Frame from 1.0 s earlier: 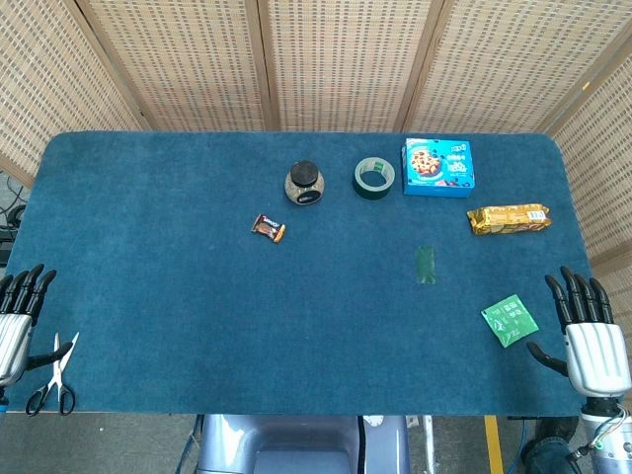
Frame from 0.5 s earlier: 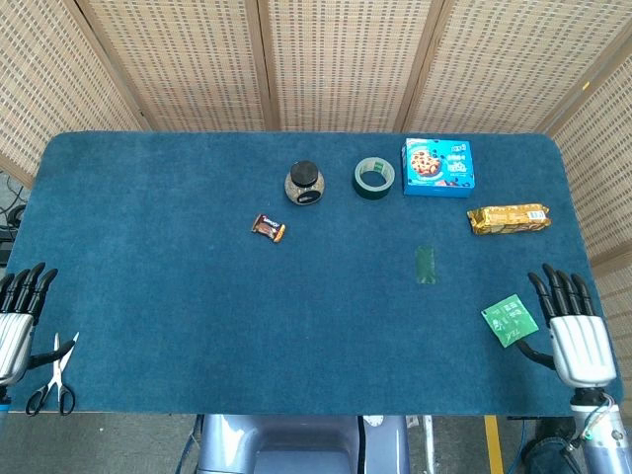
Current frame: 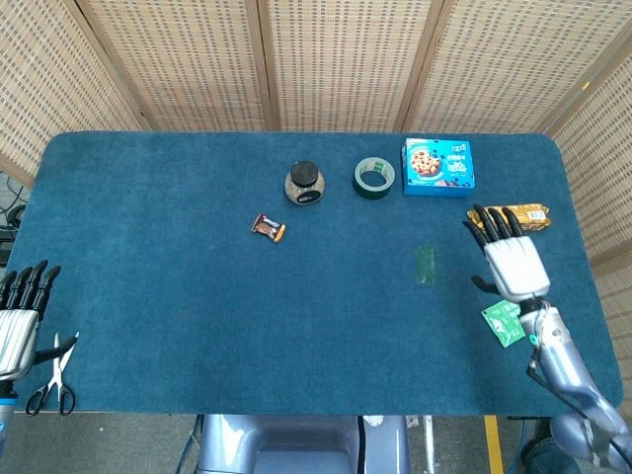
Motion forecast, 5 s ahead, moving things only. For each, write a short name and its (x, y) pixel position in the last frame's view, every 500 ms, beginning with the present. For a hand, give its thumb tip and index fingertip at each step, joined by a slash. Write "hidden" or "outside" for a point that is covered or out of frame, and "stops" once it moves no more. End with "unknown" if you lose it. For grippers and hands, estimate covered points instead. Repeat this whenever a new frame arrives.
right robot hand: (473, 277)/(464, 221) (452, 243)/(442, 213) (440, 245)/(432, 224) (427, 243)/(420, 229) (426, 245)/(420, 230) (425, 247)/(419, 232) (423, 248)/(417, 235) (420, 248)/(413, 235) (423, 243)/(416, 225) stops

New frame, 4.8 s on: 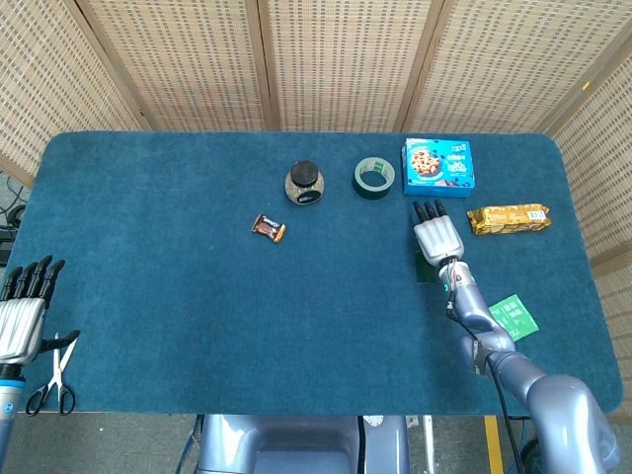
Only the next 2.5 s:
green tape strip: (426, 265) (426, 265) (426, 265) (426, 265) hidden (433, 284)
right robot hand: (422, 245)/(416, 225) (421, 245)/(415, 227) (420, 246)/(415, 229) (420, 249)/(414, 233) (414, 288)/(407, 278) (454, 300)/(440, 276)

